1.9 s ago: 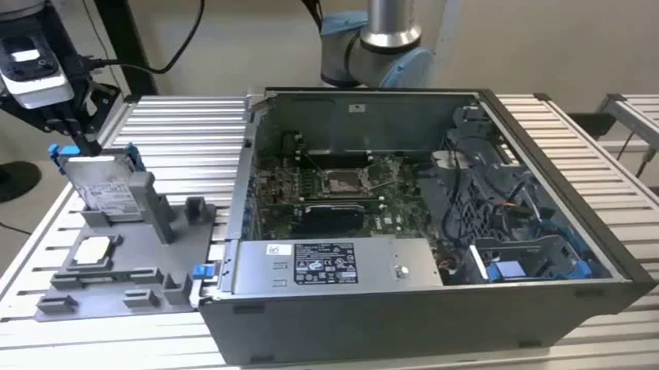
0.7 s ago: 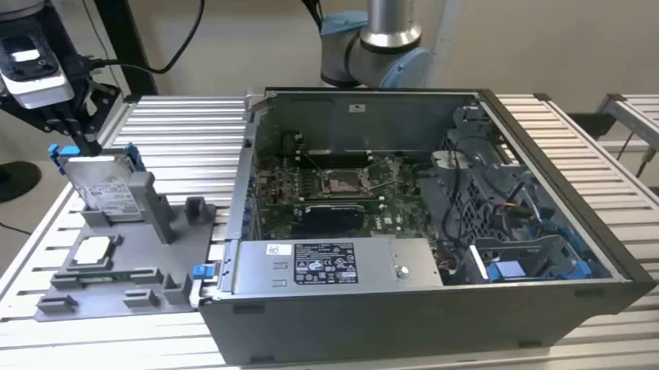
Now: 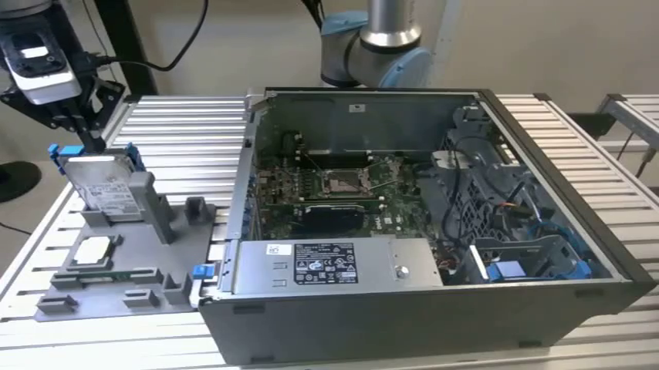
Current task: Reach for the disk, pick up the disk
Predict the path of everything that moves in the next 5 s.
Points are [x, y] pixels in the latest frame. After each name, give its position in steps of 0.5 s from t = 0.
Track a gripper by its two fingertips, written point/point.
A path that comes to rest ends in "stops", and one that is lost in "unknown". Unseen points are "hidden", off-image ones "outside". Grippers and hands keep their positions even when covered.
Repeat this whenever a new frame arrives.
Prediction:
gripper: [100, 152]/[100, 152] [107, 142]/[107, 142] [98, 138]/[98, 138] [84, 138]/[84, 138] [70, 139]/[70, 139] stops

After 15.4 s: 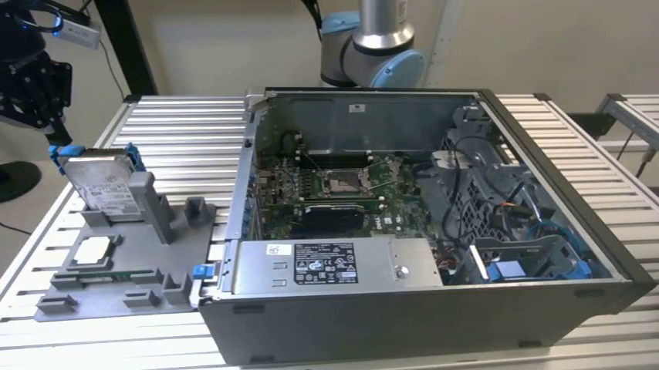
gripper: [64, 146]/[64, 146] [66, 145]/[66, 145] [68, 146]/[68, 146] [68, 146]/[68, 146] [82, 122]/[42, 158] [82, 122]/[42, 158] [82, 122]/[42, 158] [82, 122]/[43, 158] [83, 125]/[49, 161] [87, 127]/[53, 163] [91, 129]/[59, 164]

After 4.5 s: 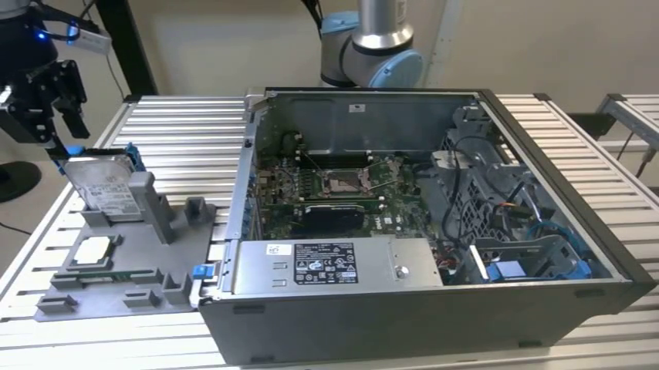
gripper: [87, 127]/[53, 163] [91, 129]/[59, 164] [93, 132]/[63, 167] [95, 135]/[65, 170] [97, 139]/[67, 174] [99, 144]/[70, 179] [101, 149]/[74, 184] [102, 154]/[75, 190] [102, 157]/[77, 194] [103, 161]/[80, 198] [105, 162]/[82, 199]

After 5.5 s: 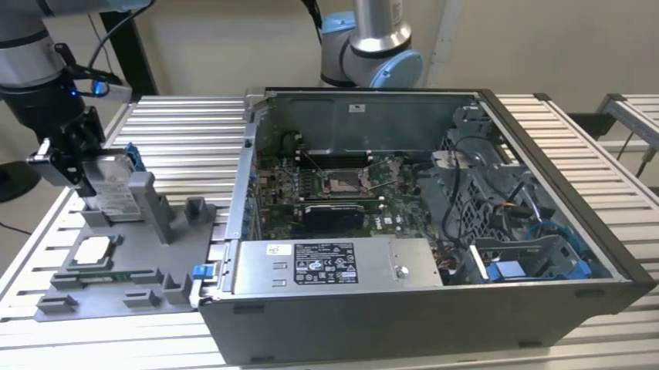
hard disk in blue caddy: [104, 184] [104, 184] [104, 184] [104, 185] [104, 185] [104, 184] [103, 183] [103, 181] [102, 180] [100, 176] [98, 172]
gripper: [106, 164]/[83, 201] [106, 164]/[84, 201] [106, 164]/[84, 201] [106, 164]/[84, 201] [106, 164]/[84, 201] [99, 188]/[99, 188] [99, 188]/[99, 188] [99, 188]/[99, 188] [97, 184]/[97, 184] [94, 179]/[94, 179] [91, 175]/[91, 175]

